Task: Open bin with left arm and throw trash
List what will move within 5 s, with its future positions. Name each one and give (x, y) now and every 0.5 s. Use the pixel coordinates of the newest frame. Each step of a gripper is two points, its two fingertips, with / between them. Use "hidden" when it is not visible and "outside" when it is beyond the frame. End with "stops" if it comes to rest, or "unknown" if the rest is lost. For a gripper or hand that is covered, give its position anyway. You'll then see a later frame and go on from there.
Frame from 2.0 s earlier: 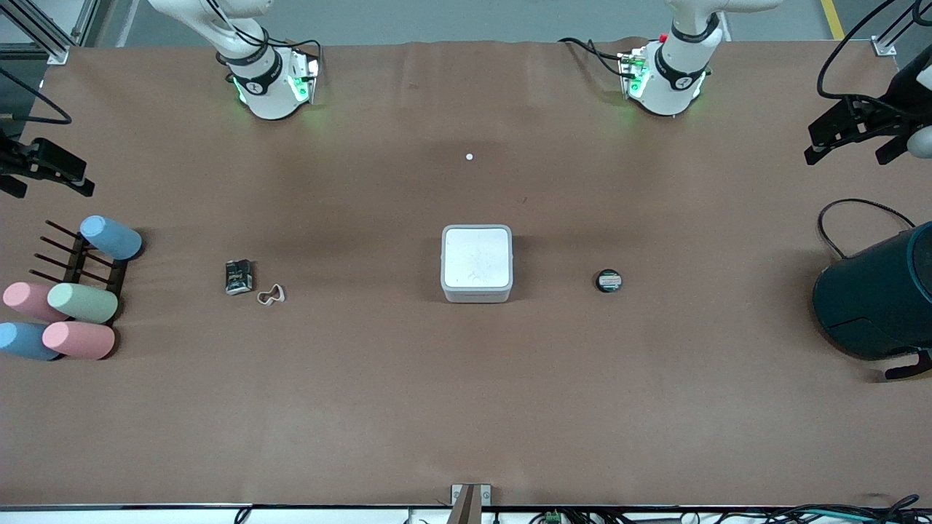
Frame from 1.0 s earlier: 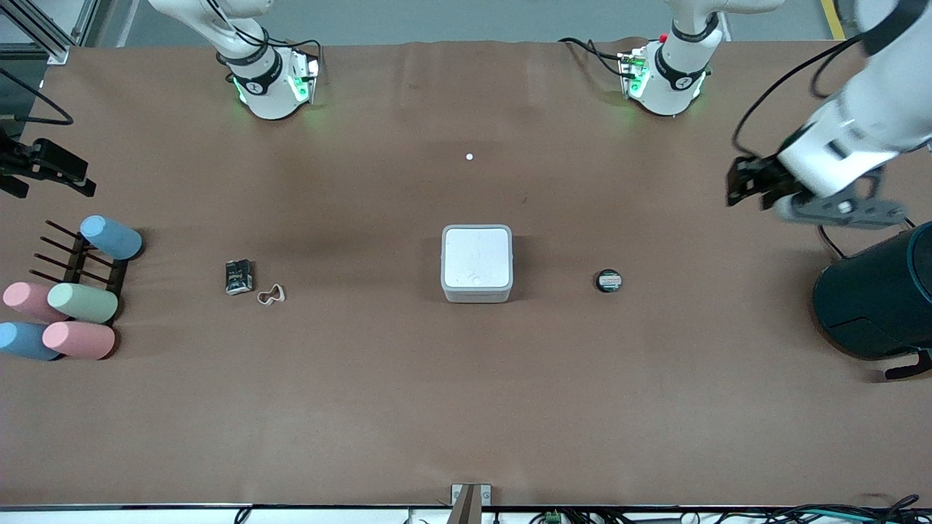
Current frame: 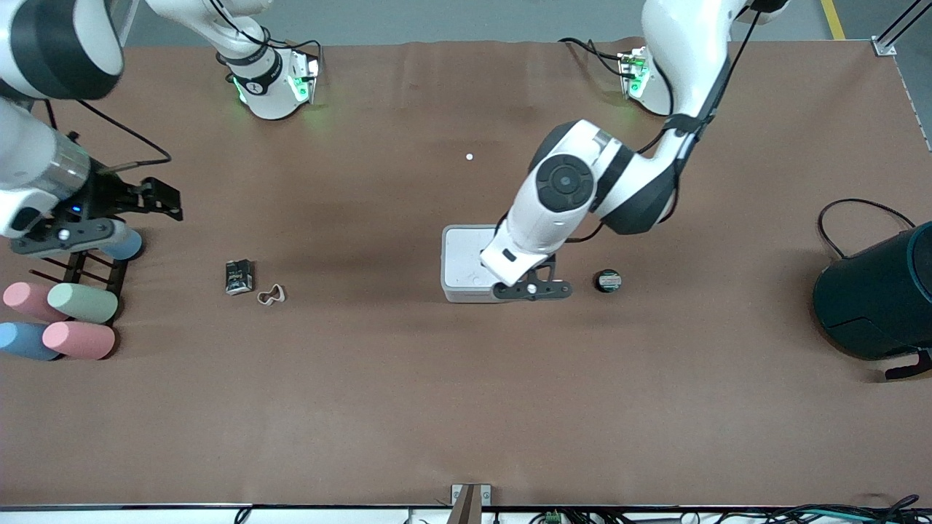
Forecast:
twisted pale rubber band: (271, 295) (271, 295) (271, 295) (271, 295) (271, 295) hidden hidden hidden hidden hidden (308, 297)
robot's left gripper: (505, 273)/(506, 273) (478, 270)/(479, 270) (478, 272)/(479, 272) (478, 273)/(478, 273) (495, 272)/(495, 272) (581, 273)/(602, 272) (581, 286)/(625, 287) (594, 285)/(634, 286) (597, 283)/(637, 284) (594, 286)/(632, 286) (593, 285)/(619, 285)
robot's right gripper: (127, 226)/(179, 215) (192, 257)/(235, 233) (229, 284)/(259, 252) (250, 303)/(274, 271) (262, 306)/(284, 276) (273, 309)/(293, 281) (276, 306)/(292, 283) (277, 304)/(287, 291) (281, 299)/(283, 297) (283, 298)/(284, 297) (306, 306)/(307, 304)

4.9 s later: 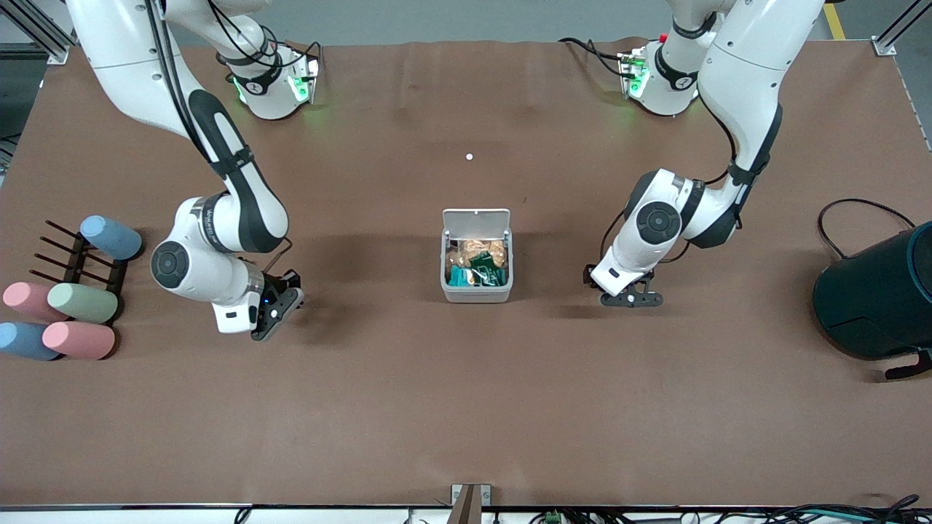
twisted pale rubber band: (294, 300) (348, 289) (416, 269) (460, 258) (472, 262) (476, 271) (476, 271) hidden hidden hidden hidden
robot's left gripper: (593, 285)/(626, 285) (596, 284)/(617, 284) (606, 286)/(631, 287) (606, 286)/(631, 287) (602, 286)/(627, 288) (567, 274)/(592, 274) (494, 250)/(518, 247) (474, 266)/(498, 263) (462, 266)/(485, 263) (452, 263)/(487, 257) (459, 269)/(501, 261)
robot's right gripper: (297, 304)/(298, 302) (350, 296)/(352, 295) (420, 271)/(422, 270) (464, 259)/(467, 259) (449, 261)/(476, 259) (378, 275)/(419, 272) (305, 288)/(346, 281) (257, 284)/(297, 277) (196, 288)/(235, 278) (205, 284)/(244, 274) (210, 284)/(247, 273)

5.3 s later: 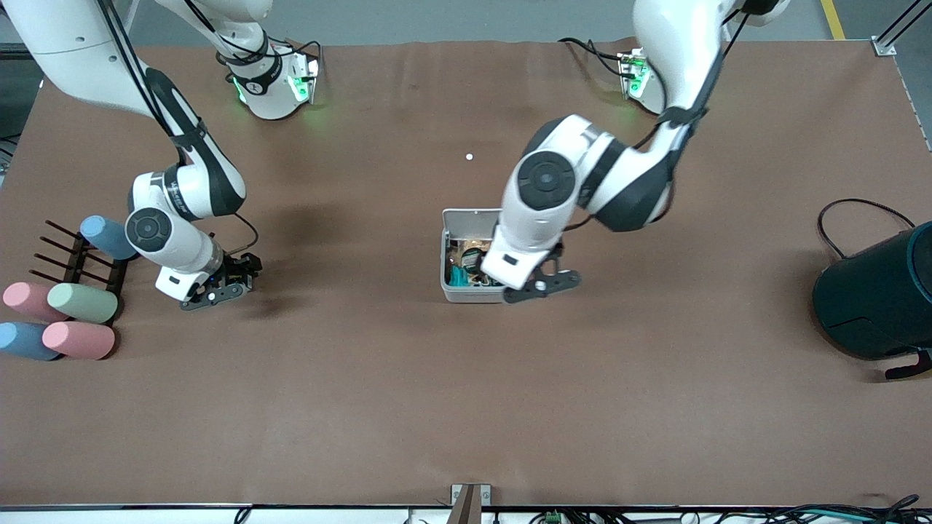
small black carton: (239, 277) (239, 277) (240, 275) (256, 275) (307, 278) (360, 272) (413, 264) (466, 257) stops
robot's left gripper: (495, 275)/(540, 263) (630, 284)/(682, 270) (732, 251)/(787, 238) (789, 228)/(848, 217) (798, 189)/(860, 180) (805, 164)/(869, 156) (808, 163)/(872, 156) (825, 153)/(893, 156) stops
robot's right gripper: (218, 284)/(253, 274) (226, 282)/(256, 273) (234, 281)/(252, 275) (245, 282)/(262, 277) (304, 285)/(320, 282) (380, 274)/(397, 275) (437, 254)/(454, 257) (453, 255)/(470, 257) (457, 250)/(475, 252) (452, 248)/(480, 251) (446, 250)/(483, 253)

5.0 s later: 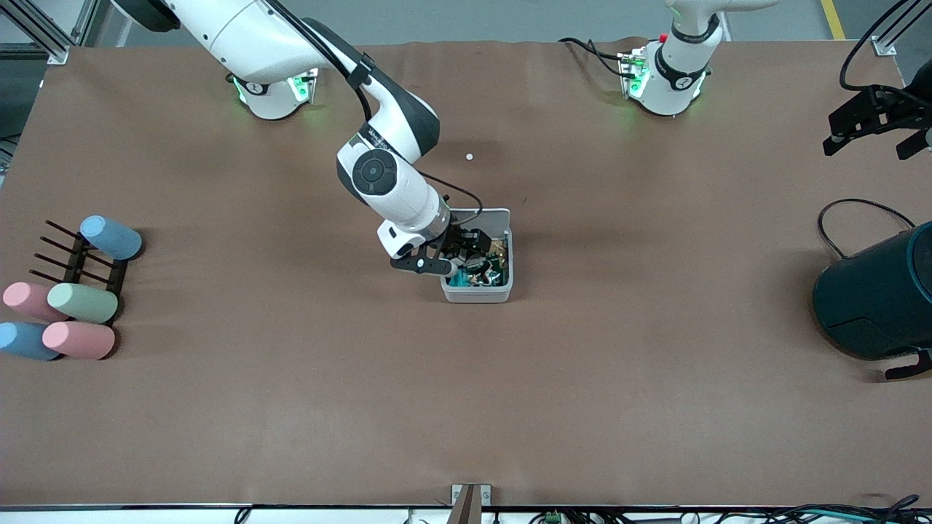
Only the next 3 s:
robot's right gripper: (446, 249)/(483, 253) (423, 255)/(463, 259) (359, 272)/(401, 270) (241, 269)/(289, 267) (133, 258)/(182, 260) (43, 227)/(96, 232) (18, 204)/(76, 208)

